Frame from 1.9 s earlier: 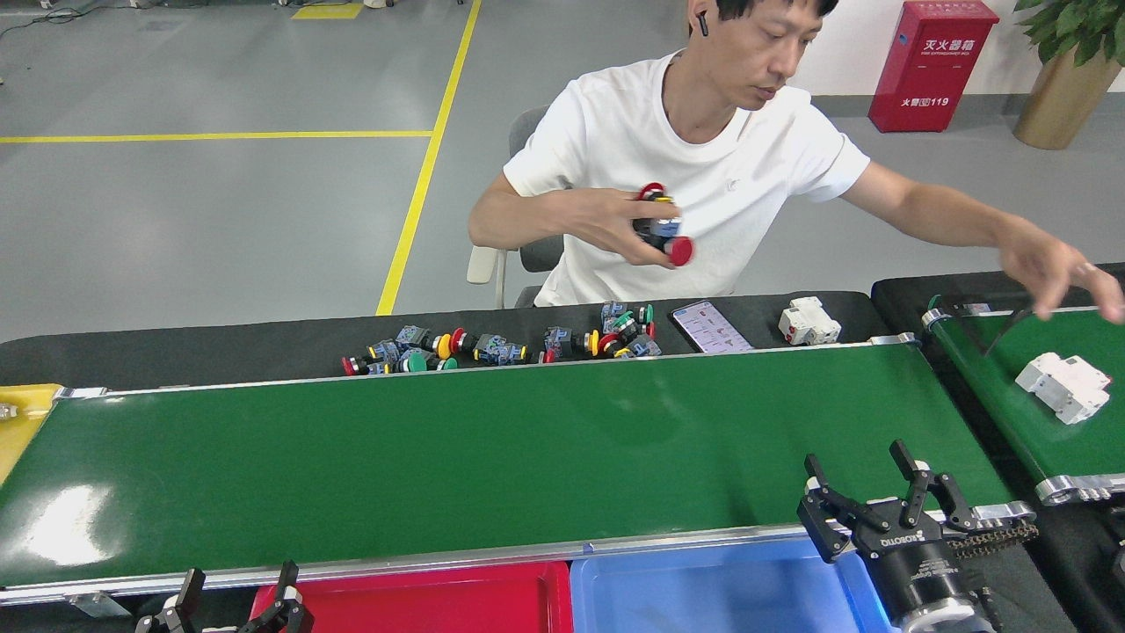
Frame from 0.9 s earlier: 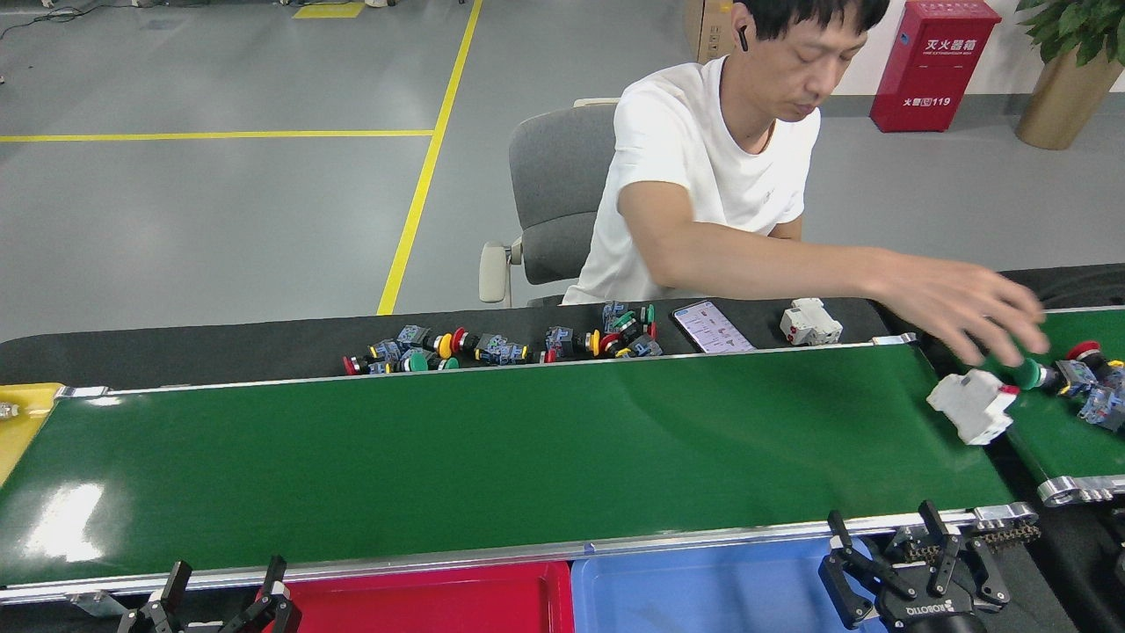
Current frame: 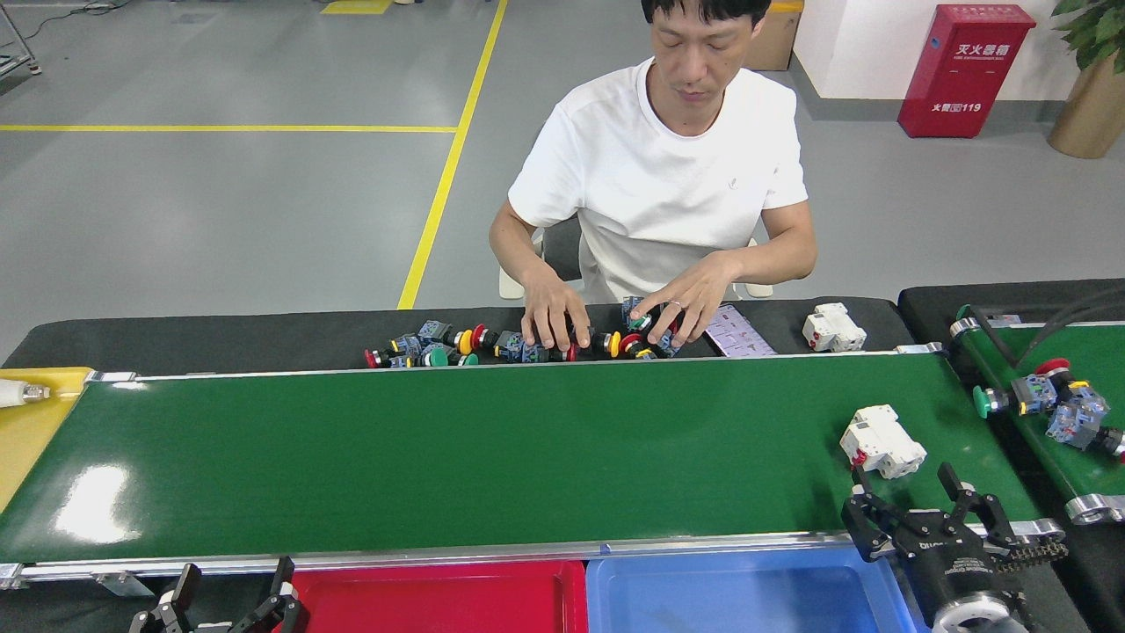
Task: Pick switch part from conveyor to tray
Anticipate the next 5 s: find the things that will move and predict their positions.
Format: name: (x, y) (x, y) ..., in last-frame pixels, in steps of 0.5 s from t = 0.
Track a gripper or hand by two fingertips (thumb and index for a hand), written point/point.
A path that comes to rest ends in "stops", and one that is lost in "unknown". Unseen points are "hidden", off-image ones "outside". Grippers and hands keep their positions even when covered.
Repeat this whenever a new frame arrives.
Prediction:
white circuit breaker: (882, 441) (846, 443) (809, 438) (789, 440) (875, 561) (851, 616) stops
red push-button switch: (1088, 433) (1031, 487) (990, 518) (945, 514) (892, 513) (855, 517) (817, 521) (773, 522) (728, 522) (703, 516) (674, 531)
green push-button switch: (1014, 396) (978, 419) (945, 430) (899, 428) (852, 426) (818, 429) (786, 431) (748, 433) (707, 434) (667, 434) (625, 436)
red push-button switch: (1072, 389) (1039, 401) (997, 401) (951, 398) (905, 396) (873, 401) (843, 403) (806, 404) (767, 404) (729, 405) (688, 406)
red push-button switch: (649, 345) (661, 335) (675, 320) (939, 306) (1086, 366) (1092, 388) (1069, 392) (1026, 393) (934, 387) (875, 386) (835, 387)
green push-button switch: (647, 318) (664, 316) (677, 308) (957, 311) hidden hidden (1114, 393) (1078, 401) (979, 422) (913, 432) (870, 431)
green push-button switch: (650, 331) (668, 326) (685, 320) (952, 326) hidden hidden hidden (1104, 442) (1052, 417) (995, 422) (942, 433)
yellow push-button switch: (592, 343) (625, 348) (639, 351) (631, 349) (627, 340) (641, 343) (630, 346) (689, 341) (977, 329) (1111, 364) (1101, 401)
red push-button switch: (580, 352) (599, 349) (608, 348) (600, 348) (598, 347) (615, 347) (613, 349) (674, 343) (954, 323) (1079, 354) (1059, 384)
red push-button switch: (548, 353) (576, 350) (602, 340) (606, 335) (586, 341) (633, 329) hidden hidden (1111, 341) hidden (1120, 401)
yellow push-button switch: (445, 336) (456, 333) (461, 332) (455, 334) (447, 335) (451, 334) (463, 333) (499, 328) (499, 332) stops
red push-button switch: (390, 360) (402, 357) (408, 355) (401, 357) (392, 360) (396, 358) (412, 356) (467, 351) stops
green push-button switch: (418, 352) (429, 349) (434, 348) (429, 350) (420, 351) (424, 350) (439, 348) (491, 348) (493, 349) (488, 352) (478, 355)
green push-button switch: (455, 359) (466, 358) (471, 357) (466, 357) (457, 358) (461, 358) (475, 356) (517, 352) (515, 354) (509, 357) (498, 359)
red push-button switch: (499, 341) (510, 339) (515, 338) (510, 339) (501, 341) (505, 339) (517, 339) (552, 338) stops
hand on the left: (582, 320)/(585, 346) (626, 330)/(605, 355) (635, 331)/(610, 357) (628, 329)/(603, 357) (623, 321)/(605, 353) (603, 303)/(586, 319) (486, 314)/(434, 332) (533, 310)/(501, 343) (524, 319)/(510, 354) (521, 324)/(506, 360) (518, 330)/(492, 362)
hand on the right: (654, 295)/(631, 316) (660, 293)/(637, 315) (669, 288)/(646, 311) (912, 306)/(966, 328) (1053, 329)/(1109, 318) (656, 296)/(634, 312) (628, 319)/(607, 338) (680, 320)/(671, 339) (922, 320)/(980, 331) (1028, 309)/(1091, 316) (978, 315)/(1032, 314)
robot's right gripper: (946, 470)/(865, 472) (933, 459)/(856, 460) (837, 451)/(813, 454) (807, 438)/(798, 440) (878, 569)/(867, 577) (963, 599)/(898, 623) (941, 461)/(871, 470) (907, 492)/(822, 493) (813, 527)/(741, 543) (718, 503)/(684, 512) (675, 509)/(669, 512)

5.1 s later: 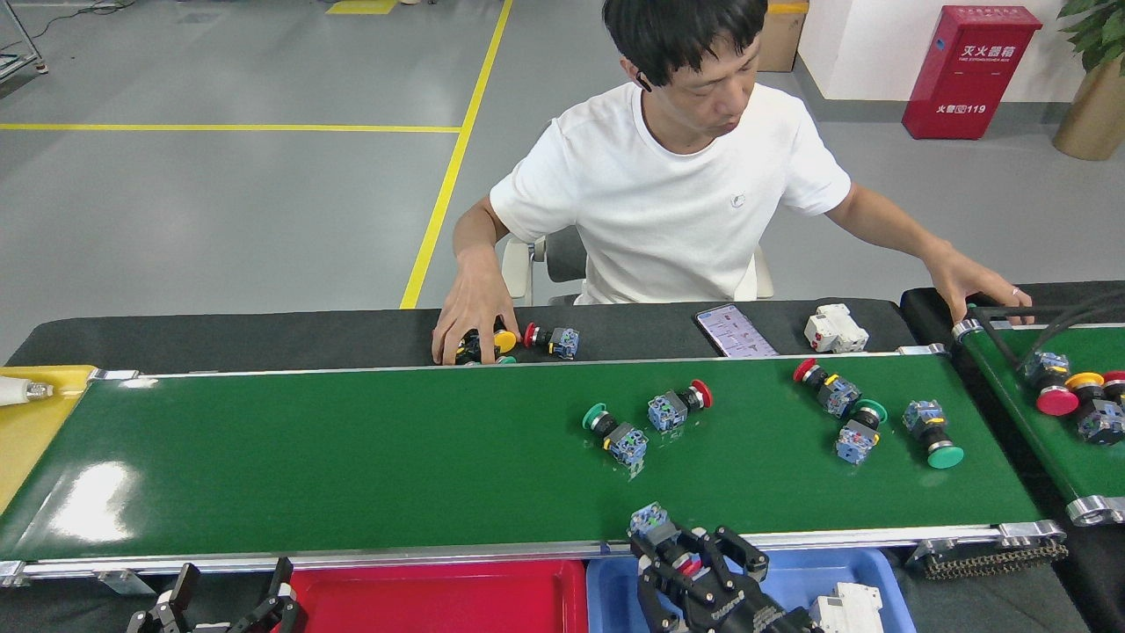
white circuit breaker: (849, 614) (847, 614) hidden (834, 603) (839, 603) (840, 607) (842, 608) (840, 608) (839, 607) hidden (819, 596)
white circuit breaker: (835, 329) (835, 329) (832, 329) (878, 306) (1089, 386) (1069, 399) (1039, 402) (927, 429) (867, 435) (818, 434) (769, 433)
green push-button switch: (615, 436) (577, 436) (535, 438) (493, 436) (486, 416) (444, 412) (374, 589) (364, 611) (362, 612) (355, 614) (347, 619)
red push-button switch: (678, 406) (642, 406) (600, 406) (557, 406) (532, 402) (509, 397) (477, 399) (436, 401) (397, 402) (350, 407) (298, 413)
red push-button switch: (826, 387) (789, 387) (750, 387) (704, 385) (670, 385) (637, 387) (600, 392) (561, 394) (522, 395) (476, 400) (429, 403)
green push-button switch: (861, 431) (821, 432) (778, 431) (732, 429) (694, 431) (660, 432) (638, 433) (610, 514) (523, 586) (494, 607) (487, 608)
green push-button switch: (933, 433) (893, 434) (852, 433) (804, 431) (768, 431) (734, 432) (700, 423) (668, 424) (628, 425) (581, 428) (535, 431)
yellow push-button switch: (1093, 403) (1065, 409) (961, 435) (885, 457) (847, 459) (813, 462) (778, 466) (735, 468) (692, 469) (644, 470) (595, 471)
red push-button switch: (1049, 383) (1016, 388) (963, 382) (924, 391) (891, 392) (862, 396) (830, 399) (791, 401) (752, 401) (707, 401) (660, 401)
red push-button switch: (1120, 401) (1100, 406) (1052, 403) (962, 407) (940, 421) (908, 425) (876, 429) (837, 431) (795, 432) (748, 432) (700, 431)
yellow push-button switch: (492, 338) (490, 334) (489, 334) (480, 334) (479, 332) (483, 317) (483, 303) hidden (1065, 380) (958, 374) (897, 373)
red push-button switch: (468, 350) (466, 347) (464, 346) (455, 348) (453, 348) hidden hidden (548, 257) (911, 375) (921, 408) (877, 400)
green push-button switch: (476, 355) (468, 353) (464, 353) (455, 355) (452, 353) (450, 336) (445, 323) (557, 243) (957, 370) (950, 441) (895, 440)
green push-button switch: (496, 359) (491, 357) (487, 357) (478, 357) (477, 355) (483, 335) (474, 313) (580, 224) (982, 344) (999, 420) (950, 449)
red push-button switch: (552, 341) (552, 341) (549, 341) (540, 341) (540, 341) (545, 341) (548, 339) (545, 339) (545, 339) (537, 341) (524, 341)
hand on the left: (517, 332)/(489, 362) (513, 331)/(484, 362) (512, 331)/(482, 362) (501, 331)/(472, 362) (499, 329)/(469, 361) (501, 319)/(469, 347) (501, 299)/(460, 325) (581, 227)/(547, 263) (995, 350)/(952, 387) (955, 362)/(951, 417) (702, 317)/(705, 336)
hand on the right: (958, 320)/(1016, 316) (975, 285)/(1029, 297) (890, 292)/(919, 312) (853, 294)/(892, 306) (1049, 348)/(1107, 348) (970, 310)/(1039, 300) (1107, 275)/(1119, 270) (943, 276)/(978, 267) outside outside outside
robot's left gripper: (200, 570)/(287, 565) (242, 547)/(325, 554) (391, 447)/(458, 483) (458, 431)/(515, 468) (474, 410)/(509, 430) (453, 412)/(455, 413) (361, 588)/(389, 613) (268, 569)/(338, 604) (214, 504)/(290, 522) (288, 415)/(352, 432) (299, 408)/(319, 412)
robot's right gripper: (662, 525)/(655, 528) (553, 611)/outside (715, 477)/(652, 506) (871, 514)/(798, 518) (755, 461)/(683, 469) (701, 436)/(641, 441) (642, 426)/(636, 427) (616, 502)/(607, 507) (583, 533)/(526, 584) (783, 438)/(716, 450) (837, 518)/(766, 528)

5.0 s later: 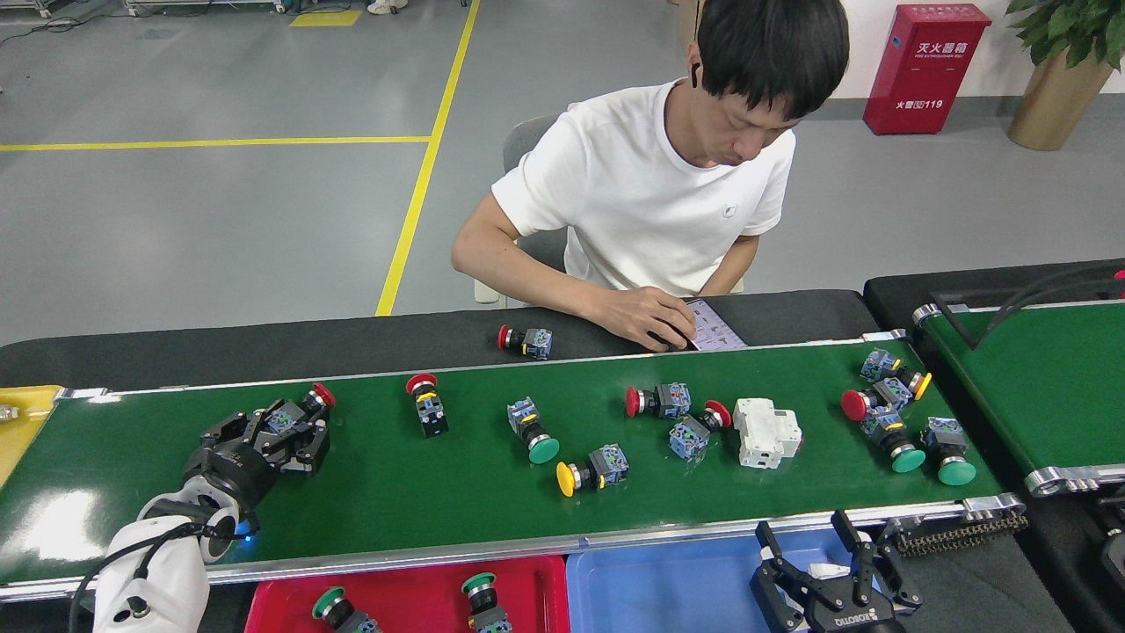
white circuit breaker: (819, 596) (841, 608) (851, 613) (850, 613) (844, 610) (838, 606) (829, 601) (833, 602) (848, 611) stops
white circuit breaker: (766, 433) (745, 439) (733, 424) (694, 424) (648, 424) (605, 424) (559, 425) (528, 428) (501, 427) (470, 428) (431, 429)
green push-button switch: (346, 619) (363, 611) (376, 605) (374, 604) (369, 606) (365, 608) (357, 612) (361, 611) (374, 604) (400, 608) (436, 617)
red push-button switch: (295, 413) (309, 455) (354, 600) hidden hidden hidden hidden hidden hidden hidden hidden
red push-button switch: (427, 403) (407, 399) (392, 396) (352, 399) (309, 401) (272, 402) (234, 412) (228, 416) (340, 504) (406, 582) (365, 615)
green push-button switch: (487, 608) (502, 603) (511, 601) (509, 602) (503, 603) (498, 602) (492, 603) (495, 603) (515, 603) (536, 608) (537, 604)
green push-button switch: (533, 431) (511, 431) (491, 429) (450, 431) (403, 435) (360, 437) (312, 443) (280, 443) (387, 524) (449, 611) (389, 607)
yellow push-button switch: (592, 471) (567, 473) (544, 471) (500, 474) (452, 477) (407, 480) (360, 485) (325, 486) (408, 543) (507, 605) (486, 620)
red push-button switch: (657, 401) (639, 406) (619, 406) (566, 407) (520, 410) (479, 411) (434, 416) (403, 417) (381, 413) (351, 412) (312, 414)
red push-button switch: (698, 431) (678, 436) (661, 433) (627, 444) (617, 469) hidden hidden hidden hidden hidden hidden
yellow push-button switch: (895, 373) (883, 386) (870, 394) (831, 393) (785, 392) (744, 391) (700, 390) (671, 392) (650, 396) (622, 396) (584, 398)
red push-button switch: (875, 399) (862, 411) (844, 418) (805, 418) (758, 417) (716, 417) (672, 417) (642, 418) (616, 414) (587, 405) (549, 407)
green push-button switch: (893, 440) (875, 451) (856, 460) (815, 460) (766, 457) (722, 456) (675, 455) (642, 460) (611, 452) (575, 438) (534, 440)
green push-button switch: (947, 450) (931, 465) (913, 476) (869, 477) (821, 474) (775, 472) (728, 471) (695, 474) (665, 475) (650, 487) (672, 524)
red push-button switch: (524, 341) (545, 339) (650, 326) (870, 358) (874, 405) (832, 403) (788, 401) (759, 404) (736, 411) (706, 413) (668, 414)
hand on the left: (691, 315)/(694, 332) (627, 315)/(631, 324) (646, 323)/(658, 318) (809, 325)/(826, 327) (738, 318)/(751, 326) (711, 321)/(724, 331) (699, 322)/(711, 332) (703, 323)/(715, 335) (722, 325)/(735, 339) (729, 325)/(742, 338) (729, 325)/(744, 338)
robot's left gripper: (298, 409)/(317, 413) (316, 427)/(321, 429) (335, 580)/outside (228, 580)/(306, 599) (208, 472)/(284, 475) (208, 408)/(278, 408) (213, 415)/(271, 413) (237, 394)/(240, 394) (374, 507)/(377, 509) (400, 535)/(438, 564) (269, 537)/(342, 566)
robot's right gripper: (836, 516)/(766, 527) (718, 457)/(648, 466) (679, 423)/(639, 427) (628, 425)/(618, 427) (591, 527)/(556, 566) (562, 543)/(512, 606) (793, 490)/(721, 503) (777, 503)/(706, 513) (662, 458)/(615, 466) (632, 462)/(623, 465) (630, 554)/(611, 576)

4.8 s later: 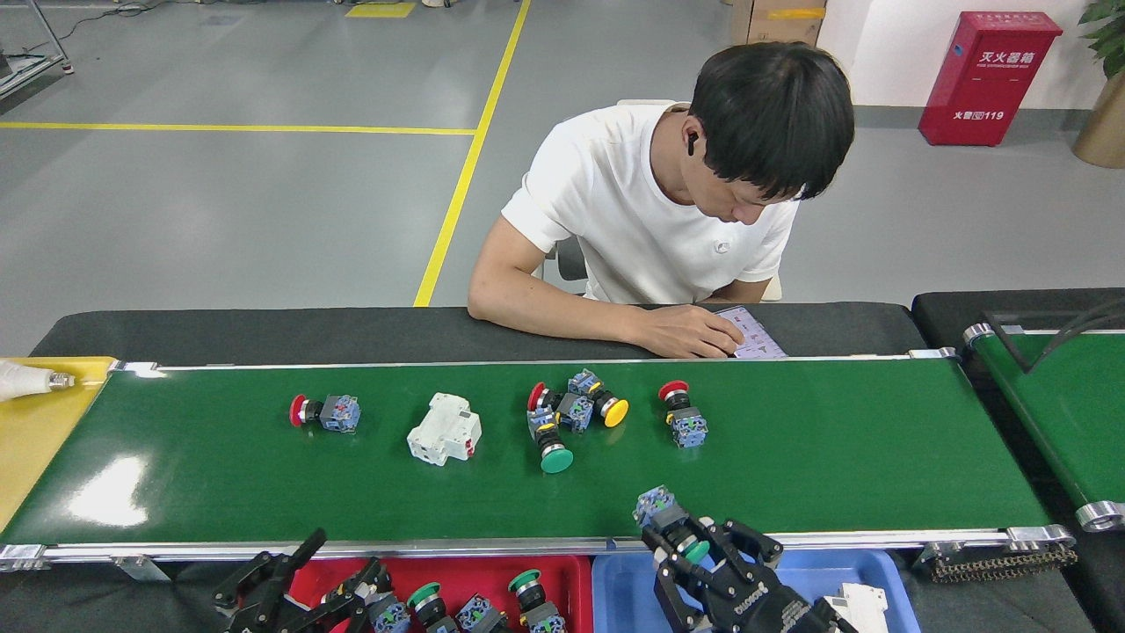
white circuit breaker: (854, 615) (853, 615) (849, 613) (842, 608) (837, 606) (835, 605) (839, 608) (835, 606) (836, 606) (837, 607) (824, 601)
white circuit breaker: (445, 429) (406, 430) (364, 431) (332, 420) (301, 414) (275, 422) (374, 521) (631, 588) (722, 624) (729, 629) (716, 627)
green push-button switch: (436, 617) (436, 617) (434, 617) (429, 618) (424, 619) (422, 619) hidden (420, 622) (423, 621) (424, 621) (413, 625)
red push-button switch: (376, 615) (347, 614) (330, 617) (328, 621) (324, 622) (322, 622) hidden (320, 626) (324, 625) (325, 624) (314, 630)
green push-button switch: (538, 605) (537, 603) (533, 602) (527, 603) (522, 603) (520, 603) (525, 603) (520, 605) (521, 605) (522, 605) (511, 606)
green push-button switch: (390, 608) (386, 604) (384, 600) (383, 599) (377, 601) (374, 601) (380, 601) (374, 604) (376, 603) (376, 603) (362, 609)
yellow push-button switch: (487, 621) (485, 618) (480, 618) (474, 619) (469, 620) (468, 621) (472, 619) (467, 622) (469, 621) (469, 621) (458, 623)
red push-button switch: (325, 413) (288, 414) (245, 417) (199, 422) (156, 427) (117, 430) (87, 428) (36, 440) (9, 459) (5, 462) hidden
yellow push-button switch: (598, 397) (561, 399) (520, 399) (475, 400) (433, 403) (402, 402) (374, 401) (328, 407) (294, 408) (256, 411) (200, 423)
red push-button switch: (562, 406) (525, 407) (483, 409) (439, 411) (396, 415) (365, 417) (337, 418) (290, 424) (254, 424) (215, 426) (160, 441)
green push-button switch: (548, 440) (510, 441) (466, 442) (420, 444) (375, 448) (345, 452) (316, 455) (267, 462) (231, 463) (189, 465) (132, 480)
red push-button switch: (682, 413) (644, 414) (602, 415) (558, 415) (515, 417) (478, 420) (446, 422) (399, 426) (363, 427) (324, 430) (270, 440)
hand on the left: (729, 325)/(744, 338) (729, 325)/(744, 338) (726, 325)/(739, 338) (718, 324)/(730, 337) (710, 324)/(722, 336) (708, 324)/(720, 336) (714, 324)/(726, 336) (708, 326)/(721, 343) (711, 326)/(723, 342) (712, 325)/(724, 341) (695, 323)/(708, 337)
robot's left gripper: (313, 540)/(382, 578) (218, 531)/(297, 543) (288, 460)/(358, 476) (304, 423)/(370, 437) (272, 407)/(337, 414) (299, 399)/(307, 400) (394, 512)/(402, 518) (675, 569)/(698, 612) (653, 548)/(708, 631) (238, 501)/(316, 510) (145, 538)/(230, 527)
robot's right gripper: (669, 518)/(659, 524) (575, 579)/outside (758, 438)/(693, 457) (896, 505)/(815, 509) (890, 514)/(811, 520) (904, 499)/(825, 503) (996, 489)/(912, 483) (1012, 496)/(927, 489) (1008, 497)/(924, 491) (1007, 496)/(922, 491) (1001, 503)/(918, 498)

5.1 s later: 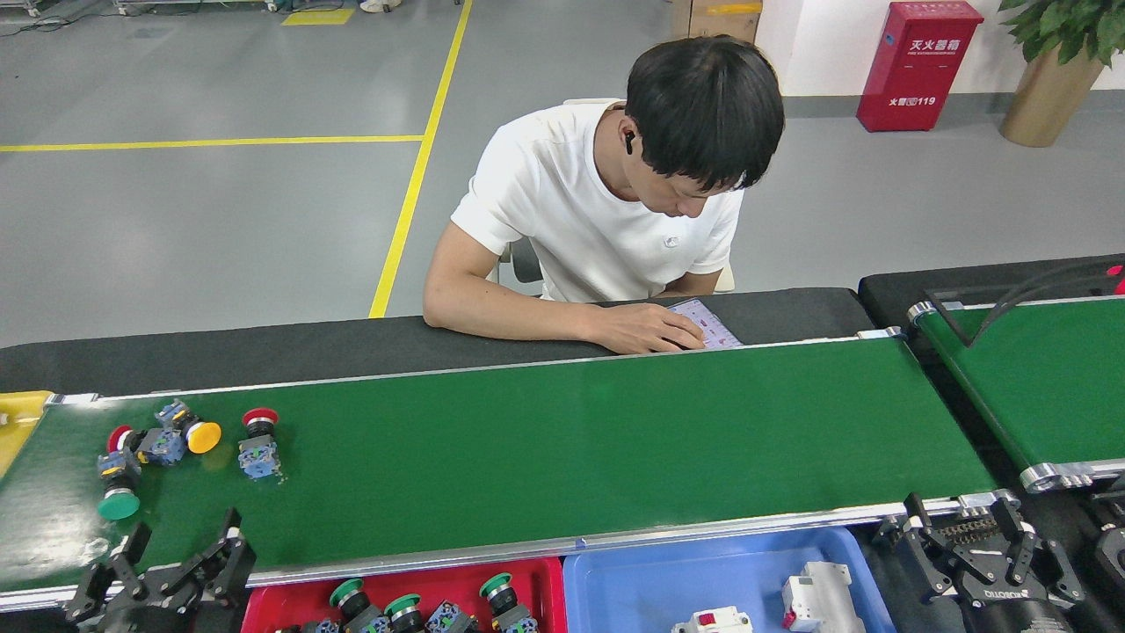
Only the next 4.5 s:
white circuit breaker: (821, 600) (801, 591) (788, 586) (791, 587) (818, 598) (840, 609) (856, 617) (866, 623) (877, 629) (879, 631)
white circuit breaker: (712, 626) (695, 624) (684, 622) (687, 622) (711, 626) (732, 629) (748, 631) (752, 631) hidden hidden
green push-button switch: (410, 626) (390, 630) (378, 631) (380, 631) (405, 628) (427, 622) (441, 620) (450, 618) (462, 612) (468, 610)
red push-button switch: (311, 631) hidden hidden hidden hidden hidden (345, 617) (361, 614) (379, 606) (385, 603)
green push-button switch: (508, 607) (490, 611) (478, 614) (480, 614) (505, 608) (526, 605) (540, 603) (549, 603) (561, 602) (566, 601)
green push-button switch: (359, 610) (337, 622) (325, 626) (327, 626) (358, 613) (380, 604) (395, 598) (405, 595) (420, 589) (425, 586)
yellow push-button switch: (455, 624) (435, 628) (424, 631) (425, 631) (452, 626) (472, 620) (486, 617) (495, 616) (508, 613) (513, 612)
red push-button switch: hidden hidden hidden hidden hidden hidden (32, 443) (48, 430) (73, 414) (83, 408)
yellow push-button switch: (188, 426) (108, 450) (47, 468) (12, 476) (16, 447) (36, 414) (50, 392) (67, 383) (94, 369) (104, 364)
red push-button switch: (148, 445) (64, 472) (9, 491) hidden hidden hidden (15, 460) (26, 470) (53, 455) (63, 448)
green push-button switch: (119, 484) (44, 510) hidden hidden hidden hidden hidden hidden (13, 459) (23, 452)
red push-button switch: (258, 443) (183, 458) (125, 474) (122, 484) (299, 596) (376, 587) (424, 582) (434, 579) (449, 573) (455, 570)
hand on the left: (691, 322)/(703, 336) (664, 314)/(676, 328) (642, 296)/(654, 305) (647, 306)/(659, 315) (685, 310)/(697, 318) (717, 314)/(731, 324) (740, 319)/(754, 332) (741, 325)/(755, 339) (741, 329)/(755, 344) (751, 332)/(765, 348)
robot's left gripper: (158, 522)/(241, 510) (137, 484)/(217, 470) (135, 465)/(146, 462) (132, 479)/(139, 478) (323, 585)/(332, 591) (387, 578)/outside (250, 554)/(325, 571) (277, 556)/(357, 559) (282, 523)/(363, 524) (300, 530)/(380, 534)
robot's right gripper: (1000, 507)/(918, 501) (993, 509)/(913, 505) (979, 511)/(901, 510) (977, 511)/(899, 511) (965, 470)/(888, 471) (893, 451)/(822, 454) (897, 528)/(822, 532) (946, 572)/(866, 574) (978, 545)/(894, 538) (984, 542)/(896, 533)

